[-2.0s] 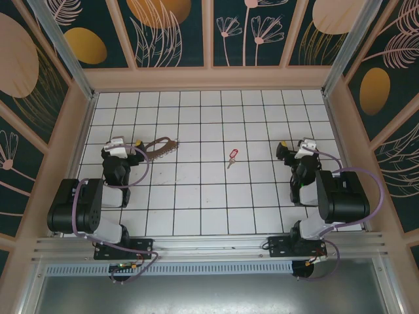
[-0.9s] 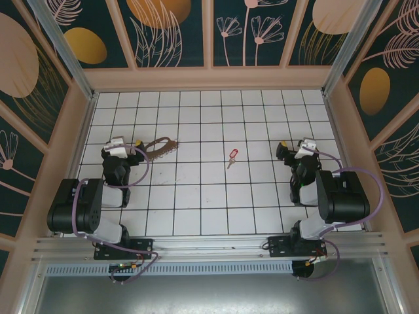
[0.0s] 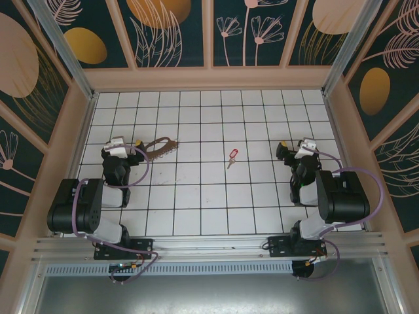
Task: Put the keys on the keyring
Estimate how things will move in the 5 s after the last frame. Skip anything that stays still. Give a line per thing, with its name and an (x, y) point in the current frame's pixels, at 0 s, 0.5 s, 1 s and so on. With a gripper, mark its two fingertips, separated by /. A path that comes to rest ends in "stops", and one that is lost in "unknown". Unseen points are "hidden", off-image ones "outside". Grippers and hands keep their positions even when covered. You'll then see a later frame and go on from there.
metal key holder with rings: (160, 148) (160, 148) (160, 148) (160, 148) (160, 148) (160, 148) (160, 148) (160, 148) (162, 151) (181, 166) (180, 166)
robot's left gripper: (114, 144)/(137, 141) (115, 143)/(138, 140) (114, 142)/(138, 139) (113, 133)/(136, 130) (129, 124)/(149, 120) (149, 139)/(167, 134) (153, 145)/(171, 140) (157, 149)/(176, 145) (161, 155)/(180, 151) (175, 165)/(194, 162) (165, 155)/(184, 153)
robot's right gripper: (285, 142)/(307, 146) (284, 140)/(306, 143) (285, 140)/(307, 143) (285, 132)/(308, 135) (263, 127)/(284, 129) (242, 146)/(262, 145) (240, 149)/(259, 148) (240, 146)/(259, 144) (243, 143)/(263, 141) (246, 148)/(266, 147) (239, 159)/(254, 156)

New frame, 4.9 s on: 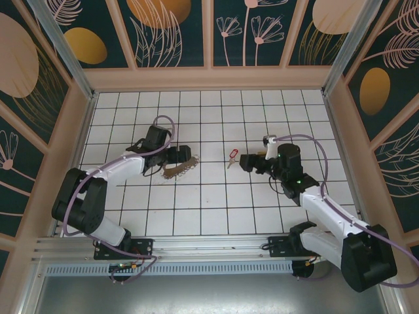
metal key holder with rings: (180, 166) (180, 166) (181, 167) (185, 170) (189, 173) (189, 173) (189, 173) (189, 173) (190, 173) (192, 172) (200, 169)
robot's left gripper: (168, 156)/(187, 154) (167, 157)/(181, 157) (168, 163)/(178, 162) (175, 172)/(182, 172) (180, 158)/(190, 159) (193, 156)/(199, 158) (197, 156)/(202, 158) (198, 157)/(202, 158) (199, 158)/(201, 159) (201, 158)/(201, 158) (203, 154)/(203, 154)
robot's right gripper: (241, 156)/(257, 154) (231, 165)/(245, 162) (228, 160)/(242, 157) (228, 161)/(240, 158) (225, 163)/(239, 158) (223, 162)/(239, 156) (223, 161)/(239, 155) (225, 162)/(241, 155) (226, 161)/(242, 154) (232, 159)/(246, 151) (231, 163)/(240, 151)

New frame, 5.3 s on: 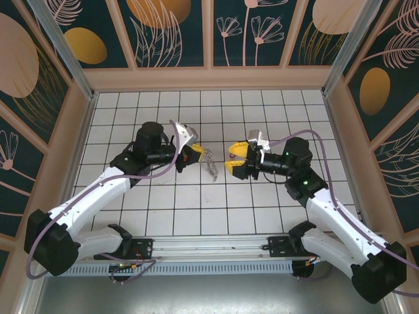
metal key holder with rings: (209, 165) (211, 159) (206, 172) (203, 174) (208, 171) (209, 169) (211, 170) (212, 171) (212, 172) (212, 173) (209, 168)
robot's left gripper: (204, 152)/(204, 152) (203, 153)/(203, 153) (206, 156)/(206, 156) (207, 157)/(207, 157) (207, 157)/(207, 157) (207, 155)/(208, 158) (206, 155)/(208, 163) (205, 153)/(207, 160) (209, 154)/(210, 158) stops
robot's right gripper: (226, 163)/(229, 150) (222, 155)/(225, 142) (215, 157)/(217, 147) (210, 161)/(211, 155) (209, 159)/(209, 157) (209, 158)/(209, 158) (212, 157)/(212, 156) (214, 159)/(214, 159) (214, 159)/(214, 159) (215, 160)/(215, 160) (217, 157)/(219, 151)

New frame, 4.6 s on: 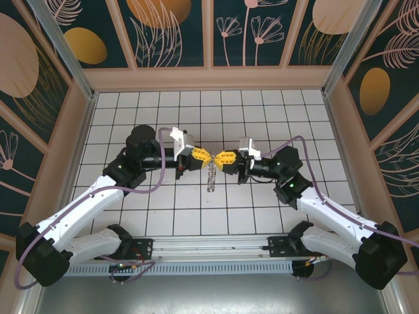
robot's right gripper: (215, 160)/(215, 160) (218, 157)/(220, 150) (215, 162)/(218, 155) (211, 162)/(213, 156) (210, 162)/(211, 158) (210, 162)/(211, 158) (211, 159)/(211, 159) (214, 164)/(214, 164) (215, 164)/(215, 164) (214, 164)/(215, 164) (215, 165)/(216, 159)

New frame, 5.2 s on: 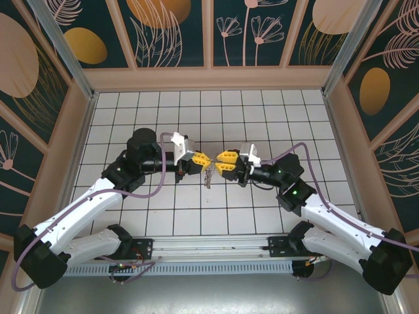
metal key holder with rings: (210, 173) (212, 173) (211, 175) (209, 175) (210, 175) (208, 175) (203, 175) stops
robot's left gripper: (210, 162)/(210, 162) (210, 161)/(210, 161) (210, 160)/(210, 160) (209, 159)/(210, 163) (209, 161)/(209, 161) (207, 163)/(207, 163) (199, 162)/(199, 162) stops
robot's right gripper: (216, 164)/(218, 158) (214, 161)/(217, 155) (212, 161)/(213, 159) (211, 163)/(211, 162) (211, 163)/(211, 163) (217, 167)/(223, 153) (241, 155)/(253, 151) (235, 157)/(245, 155) (231, 159)/(238, 158) (230, 159)/(236, 158) (231, 157)/(233, 157)

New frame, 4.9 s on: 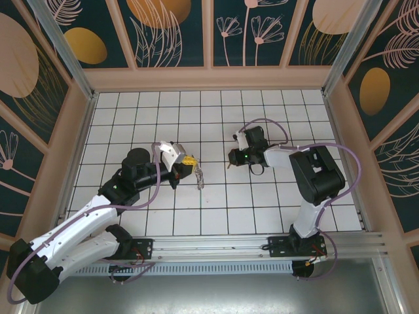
key with red tag: (232, 158) (226, 157) (217, 162) (208, 166) (205, 166) (206, 163) (205, 161) (204, 161) (203, 161) (203, 160) (203, 157)
robot's left gripper: (196, 162)/(196, 162) (197, 162)/(197, 162) (198, 160)/(198, 160) (200, 153)/(200, 153) (200, 156)/(200, 156) stops
robot's right gripper: (230, 158)/(234, 157) (231, 156)/(231, 156) (223, 151)/(223, 150) (212, 167)/(212, 167) (208, 164)/(208, 164) (208, 158)/(208, 158) (207, 155)/(207, 155) (206, 156)/(206, 156) (204, 157)/(204, 157) (204, 156)/(204, 156) (204, 151)/(204, 151)

